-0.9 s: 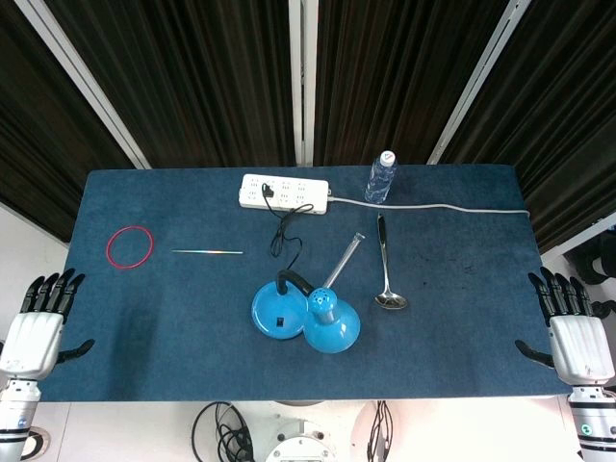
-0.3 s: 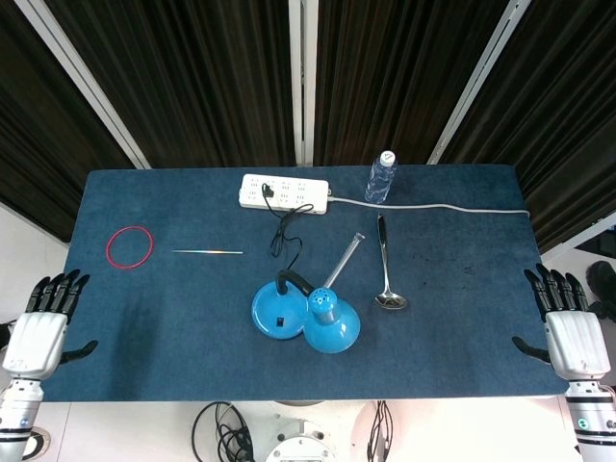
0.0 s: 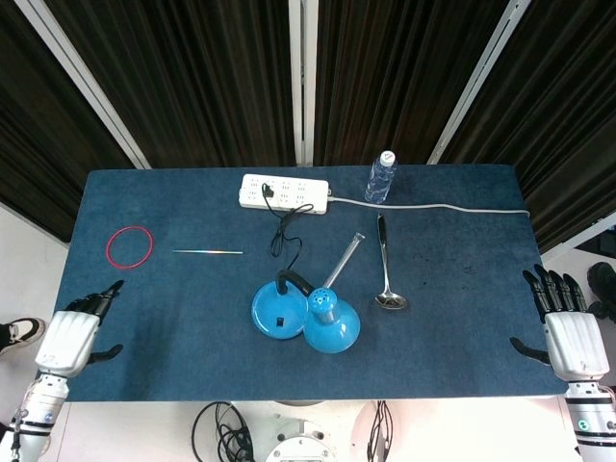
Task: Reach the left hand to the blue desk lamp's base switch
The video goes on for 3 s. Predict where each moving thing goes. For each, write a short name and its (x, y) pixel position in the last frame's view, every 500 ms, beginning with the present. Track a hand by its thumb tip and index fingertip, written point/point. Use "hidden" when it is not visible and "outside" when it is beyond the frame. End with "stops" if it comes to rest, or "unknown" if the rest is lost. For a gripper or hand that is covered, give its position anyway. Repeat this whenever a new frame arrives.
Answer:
left robot hand: (121, 346)/(122, 282) (190, 348)/(211, 305) (229, 350)/(256, 312) (240, 355)/(273, 319) (246, 356)/(281, 321) stops
right robot hand: (511, 340)/(525, 272) (522, 342)/(539, 274) (526, 343)/(548, 275) (529, 342)/(550, 275) stops

